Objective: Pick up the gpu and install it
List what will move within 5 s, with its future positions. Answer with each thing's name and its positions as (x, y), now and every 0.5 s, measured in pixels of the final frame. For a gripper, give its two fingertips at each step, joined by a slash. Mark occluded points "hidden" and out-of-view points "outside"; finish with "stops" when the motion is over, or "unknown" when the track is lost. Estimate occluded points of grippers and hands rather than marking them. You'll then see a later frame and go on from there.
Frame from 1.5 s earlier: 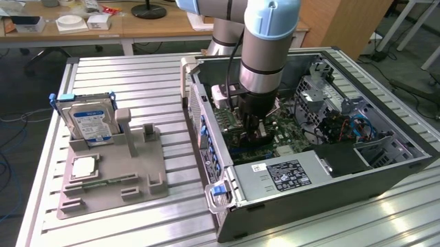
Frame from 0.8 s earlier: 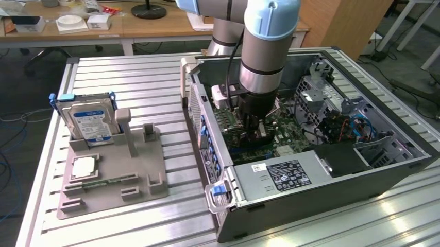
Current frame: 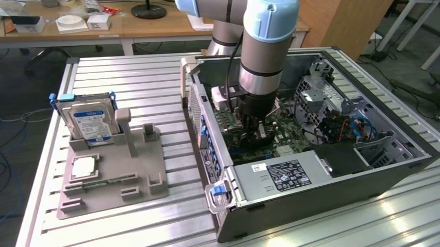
gripper: (246, 141)/(248, 146) (246, 141)/(248, 147) (246, 141)/(248, 147) (246, 141)/(248, 147) (245, 140)/(249, 147) (246, 137)/(249, 145) (247, 133)/(251, 141) (249, 129)/(252, 136) (250, 129)/(252, 135) stops

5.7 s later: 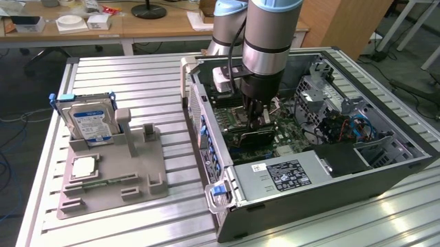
gripper: (251, 132)/(251, 132) (251, 132)/(251, 132) (246, 133)/(246, 133) (240, 134)/(240, 134) (234, 134)/(234, 135) (228, 134)/(228, 135) (224, 134)/(224, 134) (224, 133)/(224, 133) (224, 132)/(224, 132) (223, 129)/(224, 129) (223, 127)/(223, 127)

